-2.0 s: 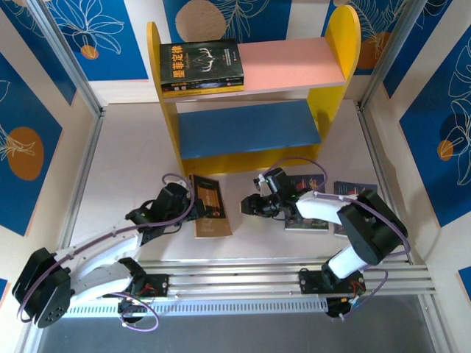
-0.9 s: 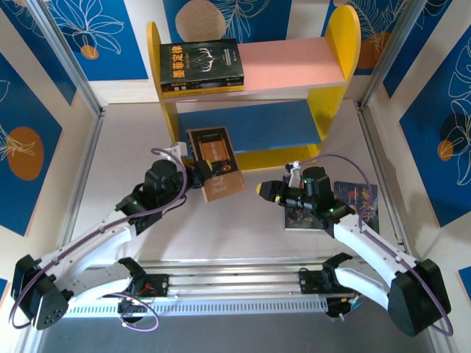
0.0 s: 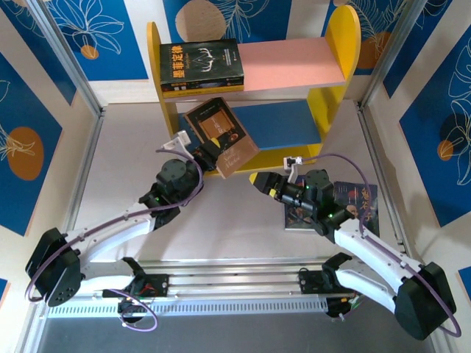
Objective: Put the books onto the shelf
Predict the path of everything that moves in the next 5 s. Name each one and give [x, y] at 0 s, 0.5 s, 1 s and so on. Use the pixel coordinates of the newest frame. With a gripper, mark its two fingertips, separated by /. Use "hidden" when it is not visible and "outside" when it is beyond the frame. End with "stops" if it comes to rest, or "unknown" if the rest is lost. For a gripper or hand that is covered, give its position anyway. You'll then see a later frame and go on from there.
brown and black book: [222, 138] [228, 138] [236, 138] [240, 142] [239, 144] [243, 147] [248, 146] [242, 135] [232, 133] [223, 134] [218, 134]
robot's left gripper: [213, 141]/[215, 139] [220, 144]/[222, 143] [228, 144]/[230, 143] [233, 150]/[235, 149] [229, 150]/[231, 149] [220, 158]/[228, 153] [208, 154]/[220, 149] [199, 167]/[213, 166] [183, 170]/[199, 169] [181, 172]/[197, 172] [177, 174]/[194, 174]
robot's right gripper: [251, 177]/[261, 182] [245, 169]/[255, 175] [248, 161]/[255, 168] [252, 160]/[256, 166] [256, 160]/[256, 161] [261, 161]/[262, 163] [267, 157]/[268, 158] [262, 140]/[263, 141] [253, 136]/[254, 136] [244, 135]/[246, 136] [236, 136]/[237, 136]

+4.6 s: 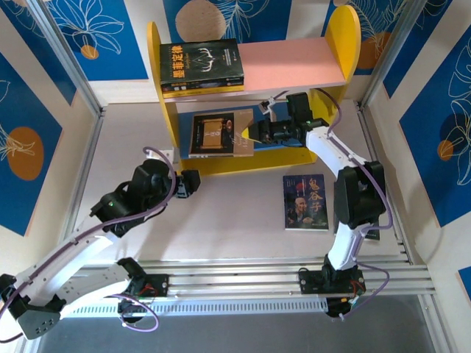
brown and black book: [222, 134] [217, 134] [212, 134] [210, 135] [211, 138] [211, 138] [211, 139] [210, 139] stops
robot's left gripper: [180, 172]/[196, 172] [177, 174]/[193, 174] [175, 174]/[192, 174] [175, 174]/[192, 174] [173, 175]/[190, 175] stops
robot's right gripper: [243, 135]/[244, 136] [234, 136]/[235, 136] [229, 133]/[231, 134] [228, 134]/[232, 135] [231, 135]/[238, 137] [232, 135]/[241, 136] [235, 138]/[244, 139] [233, 139]/[241, 139] [233, 136]/[239, 137] stops

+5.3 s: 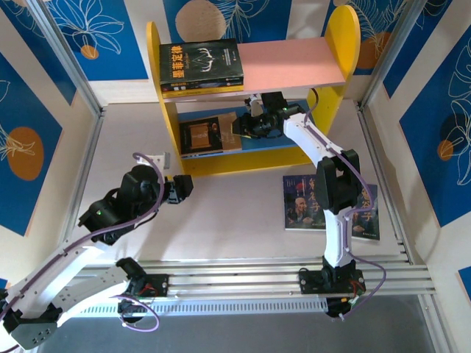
dark blue book with portrait: [305, 202] [305, 202] [305, 202] [305, 202] [305, 202] [305, 202] [305, 202] [305, 202] [305, 202] [303, 202] [278, 204]
robot's left gripper: [171, 177]/[189, 177] [171, 177]/[188, 177] [170, 177]/[188, 177] [170, 178]/[187, 178] [169, 178]/[187, 179] [169, 179]/[186, 179] [167, 180]/[186, 180] [171, 181]/[190, 181] [172, 181]/[191, 182] [175, 182]/[194, 183] [177, 183]/[196, 184]
robot's right gripper: [231, 132]/[237, 134] [229, 131]/[236, 132] [229, 132]/[236, 133] [230, 133]/[237, 134] [228, 132]/[237, 134] [231, 131]/[240, 133] [245, 136]/[254, 138] [267, 187]/[278, 189] [278, 199]/[291, 203] [278, 201]/[291, 205] [258, 204]/[272, 206]

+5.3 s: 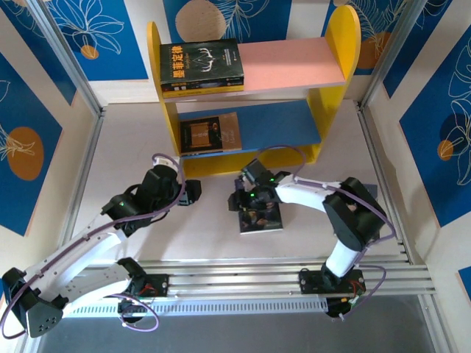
dark blue book with portrait: [258, 205] [244, 207] [243, 207] [242, 206] [239, 205] [231, 205] [231, 205] [231, 206] [228, 206] [223, 205] [221, 205]
robot's left gripper: [178, 183]/[197, 184] [177, 186]/[195, 186] [184, 198]/[201, 198] [194, 209]/[209, 208] [198, 213]/[214, 212] [198, 213]/[214, 213] [199, 215]/[215, 214] [201, 217]/[217, 216] stops
robot's right gripper: [232, 208]/[245, 209] [215, 199]/[228, 199] [255, 203]/[269, 205] [255, 203]/[268, 205] [245, 208]/[259, 208] [241, 208]/[255, 207] [239, 211]/[252, 209] [241, 211]/[251, 211] [241, 211]/[248, 211] [233, 210]/[238, 210] [231, 210]/[239, 210]

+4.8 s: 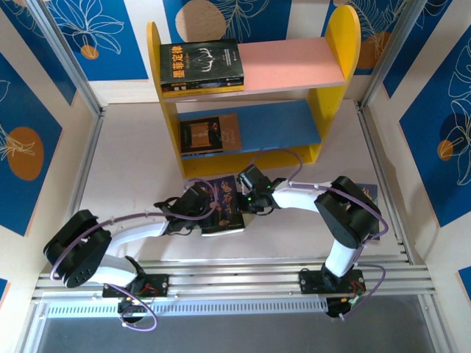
dark blue book with portrait: [220, 205] [222, 205] [223, 204] [223, 202] [224, 200] [226, 188] [229, 160] [231, 149] [233, 138] stops
robot's left gripper: [201, 219]/[216, 218] [202, 217]/[214, 216] [205, 214]/[210, 214] [207, 211]/[209, 211] [209, 210]/[211, 210] [209, 202]/[211, 203] [213, 169]/[215, 169] [218, 155]/[220, 154] [230, 152]/[232, 152] [230, 151]/[232, 150] [232, 154]/[234, 153]
robot's right gripper: [232, 210]/[238, 210] [229, 210]/[239, 210] [228, 210]/[239, 210] [229, 210]/[239, 210] [235, 212]/[245, 212] [249, 198]/[259, 201] [258, 177]/[268, 184] [256, 168]/[263, 180] [248, 164]/[252, 179] [249, 159]/[249, 174] [253, 158]/[253, 169]

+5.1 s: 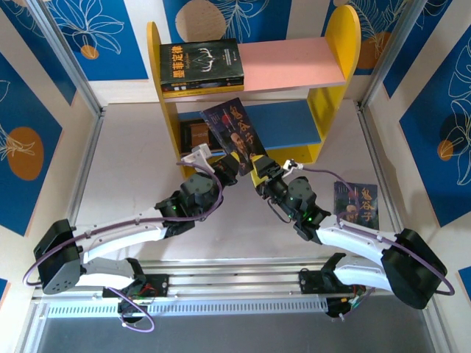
dark blue book with portrait: [234, 137] [234, 138] [235, 140] [238, 143] [238, 142] [234, 137] [228, 133] [222, 134] [219, 130] stops
robot's left gripper: [232, 155]/[234, 154] [232, 156]/[234, 155] [230, 158]/[232, 157] [223, 158]/[232, 154] [202, 156]/[214, 152] [184, 159]/[200, 158] [177, 171]/[194, 173] [174, 172]/[191, 174] [173, 172]/[190, 173] [172, 173]/[189, 175] [169, 175]/[186, 176]
robot's right gripper: [254, 158]/[253, 168] [254, 159]/[254, 165] [256, 160]/[256, 162] [263, 160]/[263, 161] [261, 153]/[262, 154] [261, 139]/[261, 140] [254, 132]/[255, 132] [249, 131]/[249, 132] [246, 126]/[246, 126] stops

